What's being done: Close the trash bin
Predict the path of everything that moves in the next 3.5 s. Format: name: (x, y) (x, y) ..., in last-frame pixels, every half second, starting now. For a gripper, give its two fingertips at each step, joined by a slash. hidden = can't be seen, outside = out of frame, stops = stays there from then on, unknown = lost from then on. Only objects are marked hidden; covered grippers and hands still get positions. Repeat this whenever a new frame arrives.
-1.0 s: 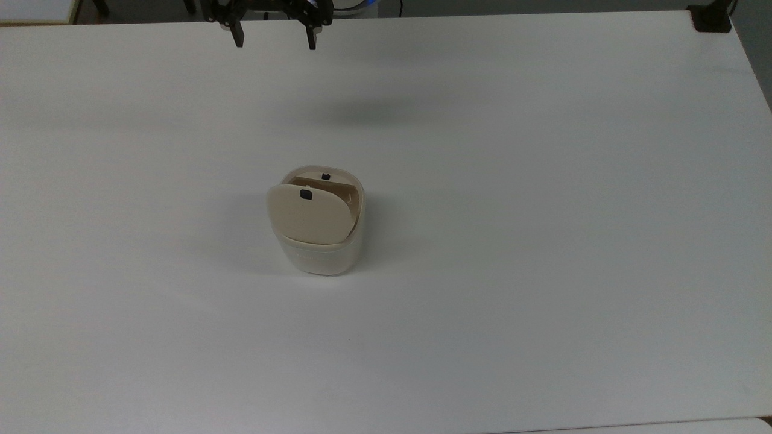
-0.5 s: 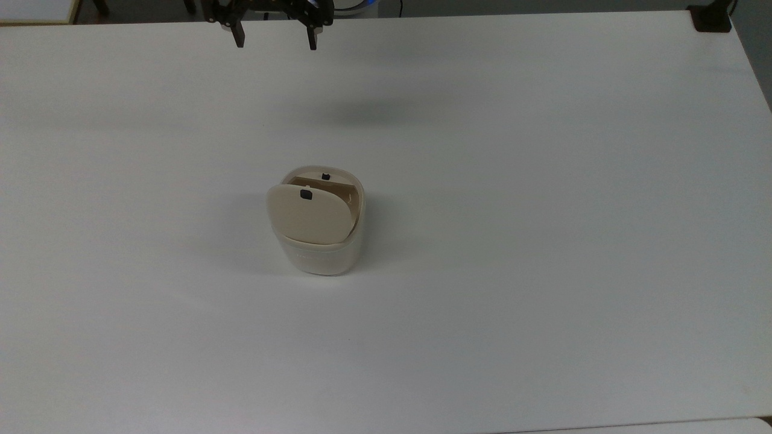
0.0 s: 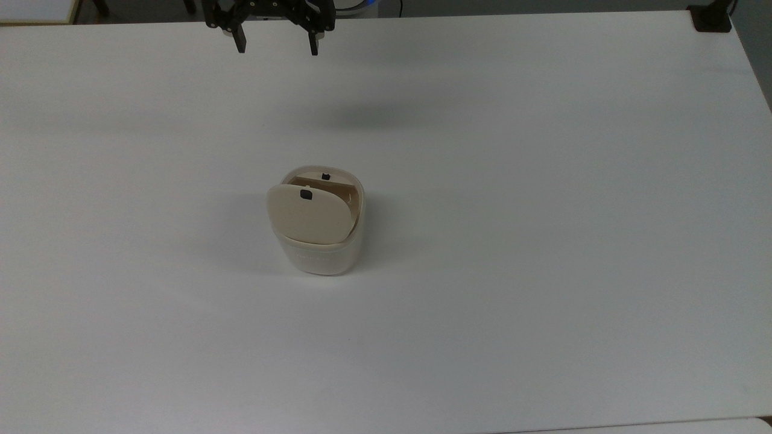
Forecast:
gripper: (247, 51)/(313, 53) (266, 79)/(287, 79) (268, 163)/(269, 163) (277, 220)/(277, 220) (302, 197)/(302, 197) (320, 197)/(321, 197) (322, 197)/(323, 197) (317, 186)/(318, 186)

